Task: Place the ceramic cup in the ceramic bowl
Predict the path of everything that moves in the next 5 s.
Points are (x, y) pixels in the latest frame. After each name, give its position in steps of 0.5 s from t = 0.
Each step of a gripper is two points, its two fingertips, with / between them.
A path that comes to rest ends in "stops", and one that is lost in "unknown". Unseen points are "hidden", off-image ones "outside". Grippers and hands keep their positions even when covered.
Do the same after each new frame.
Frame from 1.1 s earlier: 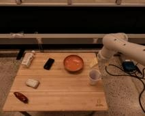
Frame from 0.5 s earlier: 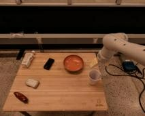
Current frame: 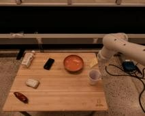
white cup: (94, 77) (94, 77) (94, 77) (94, 77) (94, 77) (94, 77) (94, 77) (94, 77) (93, 78) (89, 76) (87, 72)
robot's right gripper: (90, 68)/(104, 65) (90, 68)/(104, 65) (90, 68)/(104, 65) (89, 69)/(102, 66) (91, 72)/(105, 68) (93, 74)/(106, 70) (92, 76)/(105, 73) (92, 78)/(102, 75) (92, 79)/(99, 77) (94, 78)/(94, 78) (91, 71)/(92, 71)

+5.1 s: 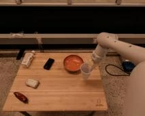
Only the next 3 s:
white cup: (86, 71) (78, 65) (73, 62) (74, 61) (75, 61) (75, 62) (76, 62)
robot's right gripper: (90, 69)/(90, 69) (81, 63)/(82, 63) (76, 60)/(77, 60) (76, 60)/(78, 59) (74, 60)/(83, 60) (73, 60)/(84, 59) (73, 58)/(85, 57)

